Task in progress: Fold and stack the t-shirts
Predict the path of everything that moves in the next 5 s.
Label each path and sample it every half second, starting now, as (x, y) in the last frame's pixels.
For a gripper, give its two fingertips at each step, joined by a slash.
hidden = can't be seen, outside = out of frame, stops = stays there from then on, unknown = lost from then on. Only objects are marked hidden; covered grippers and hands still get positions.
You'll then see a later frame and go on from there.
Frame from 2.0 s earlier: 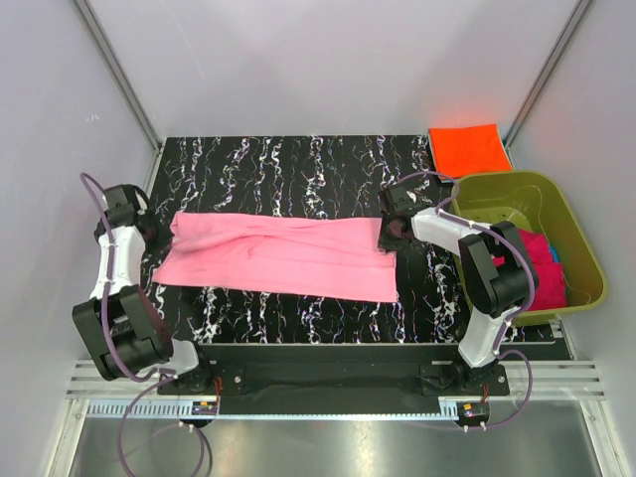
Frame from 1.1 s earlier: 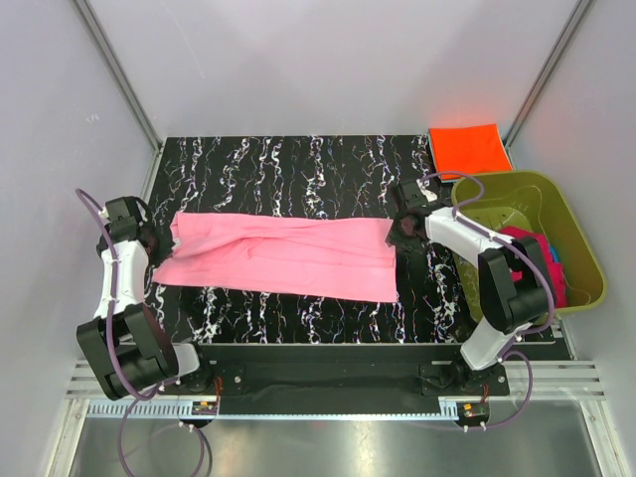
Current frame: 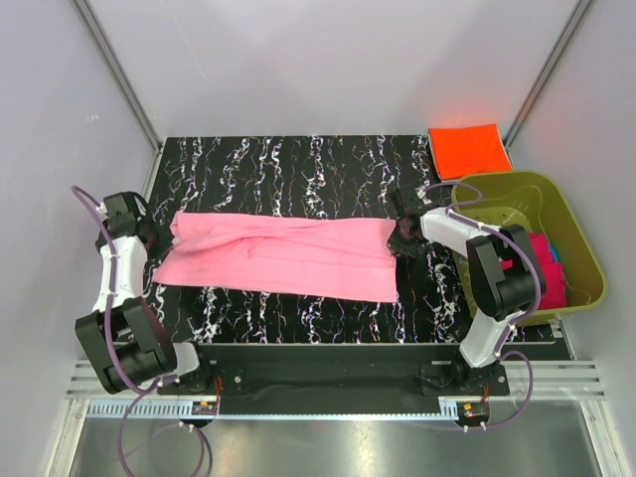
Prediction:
robot's left gripper: (170, 247)/(170, 247) (153, 223)/(153, 223) (157, 246)/(157, 246) (162, 254)/(162, 254) (165, 262)/(165, 262) (165, 267)/(171, 261) (186, 235)/(200, 227) (207, 232)/(219, 226) (202, 236)/(213, 229) (205, 228)/(216, 224) (217, 235)/(221, 234)
robot's right gripper: (395, 254)/(395, 254) (399, 249)/(399, 249) (399, 255)/(399, 255) (396, 254)/(399, 255) (390, 255)/(393, 256) (388, 254)/(394, 256) (364, 241)/(371, 243) (357, 235)/(364, 237) stops

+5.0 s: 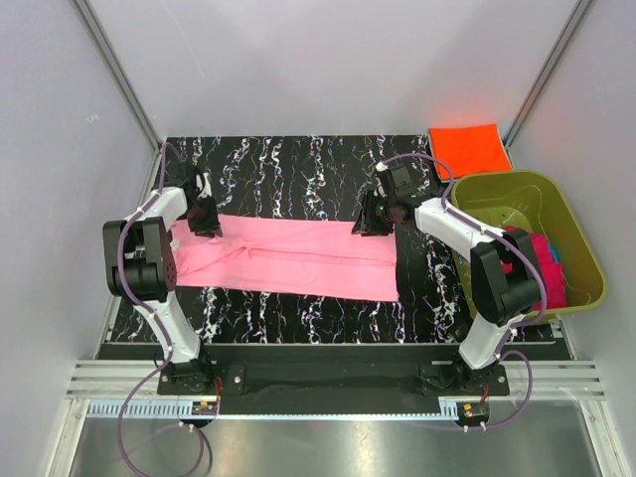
pink t-shirt: (279, 256) (279, 256) (279, 256) (279, 256) (278, 255) (279, 253) (284, 247) (290, 241) (295, 237) stops
robot's left gripper: (217, 235)/(221, 234) (219, 229)/(219, 229) (223, 219)/(224, 219) (197, 219)/(210, 215) (177, 243)/(188, 238) (177, 234)/(189, 228) (189, 229)/(201, 223) (206, 202)/(216, 193) (243, 163)/(249, 154) (283, 192)/(283, 192) (312, 258)/(312, 258)
robot's right gripper: (354, 232)/(361, 234) (353, 231)/(361, 233) (353, 232)/(360, 233) (347, 241)/(354, 243) (355, 258)/(360, 260) (370, 255)/(374, 256) (381, 257)/(383, 258) (381, 236)/(388, 239) (375, 216)/(384, 220) (384, 216)/(390, 219) (385, 222)/(393, 225)

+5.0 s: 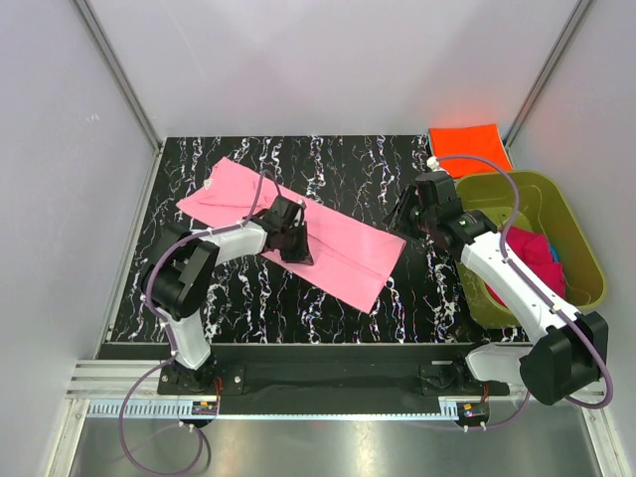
pink t-shirt: (294, 235) (274, 244) (269, 245) (271, 244) (281, 236) (292, 237) (292, 237) (292, 237) (302, 238) (312, 238) (312, 238)
robot's left gripper: (311, 261)/(311, 261) (265, 270)/(265, 270) (244, 217)/(244, 217) (233, 214)/(233, 214) (248, 191)/(248, 191) (253, 200)/(253, 199) (240, 199)/(247, 195) (231, 195)/(239, 190) (252, 186)/(260, 182) (290, 188)/(298, 184) (245, 214)/(257, 209)
robot's right gripper: (385, 222)/(393, 225) (385, 248)/(393, 249) (358, 261)/(358, 261) (356, 285)/(356, 285) (374, 286)/(374, 286) (361, 264)/(368, 265) (355, 278)/(366, 279) (361, 293)/(363, 293) (364, 307)/(364, 307) (363, 319)/(363, 319) (360, 319)/(360, 319)

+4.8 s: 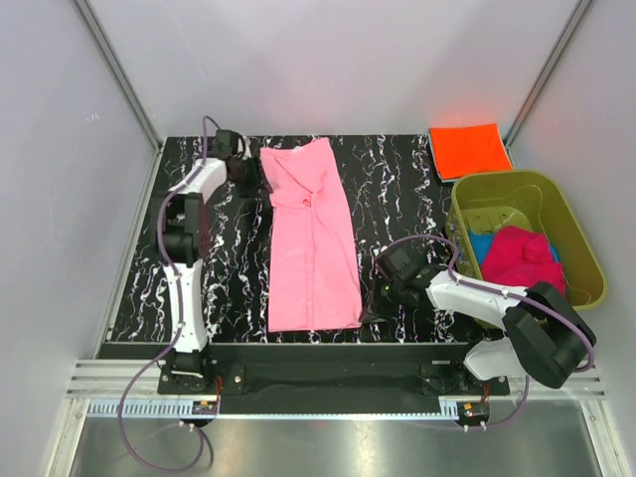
pink t-shirt: (312, 238) (312, 238) (312, 238) (312, 239) (313, 245) (314, 247) (314, 248) (313, 241) (312, 230) (311, 216) (310, 209)
robot's left gripper: (262, 195)/(272, 191) (257, 272)/(270, 269) (264, 312)/(277, 308) (270, 320)/(272, 319) (275, 326)/(275, 326) (272, 329)/(275, 328) (270, 337)/(280, 333) (283, 336)/(283, 336) (284, 298)/(284, 298) (282, 235)/(282, 235) (274, 215)/(274, 215)
robot's right gripper: (361, 320)/(361, 320) (360, 317)/(360, 317) (360, 316)/(360, 316) (362, 318)/(362, 318) (365, 321)/(365, 321) (370, 326)/(370, 326) (371, 328)/(371, 328) (371, 329)/(371, 329) (353, 294)/(353, 294) (347, 234)/(347, 234) (346, 209)/(346, 209)

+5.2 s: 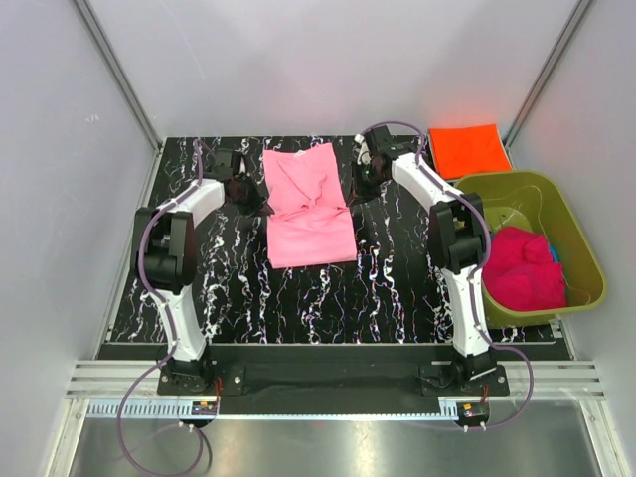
pink t-shirt: (309, 207) (309, 204) (308, 203) (308, 203) (308, 205) (311, 214) (315, 222) stops
robot's left gripper: (273, 212)/(273, 212) (271, 210)/(271, 210) (258, 218)/(268, 212) (269, 248)/(280, 243) (277, 253)/(280, 252) (264, 269)/(270, 267) (279, 239)/(285, 237) (273, 226)/(279, 223) (269, 225)/(274, 222) (283, 151)/(289, 148) (296, 172)/(300, 169)
robot's right gripper: (348, 205)/(348, 205) (344, 193)/(344, 193) (349, 204)/(362, 205) (353, 230)/(365, 231) (356, 245)/(358, 245) (362, 272)/(363, 272) (357, 238)/(360, 239) (329, 190)/(329, 190) (328, 198)/(328, 198) (325, 198)/(325, 198) (322, 194)/(322, 194)

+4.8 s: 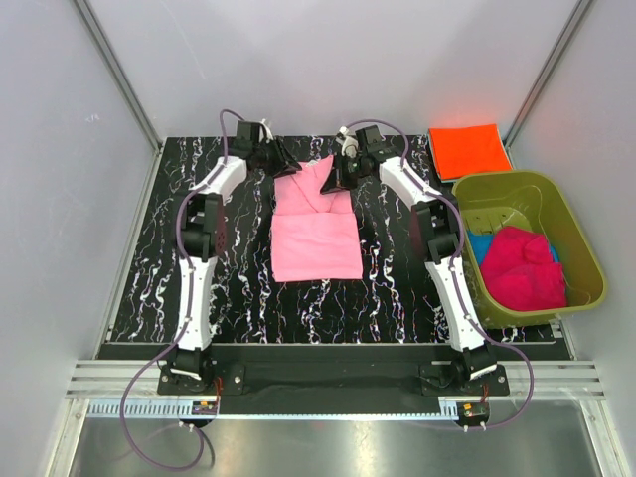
robot's left gripper: (295, 171)/(300, 167) (293, 171)/(297, 167) (292, 173)/(296, 169) (292, 173)/(296, 169) (292, 173)/(297, 169) (289, 171)/(294, 166) (271, 170)/(278, 163) (279, 258)/(290, 254) (270, 280)/(281, 276) stops
robot's right gripper: (322, 193)/(322, 193) (325, 206)/(325, 206) (327, 206)/(327, 206) (321, 187)/(321, 187) (314, 198)/(314, 198) (317, 204)/(317, 204) (332, 181)/(342, 184) (355, 247)/(374, 256) (353, 267)/(366, 275) (359, 272)/(364, 276) (357, 275)/(367, 281)

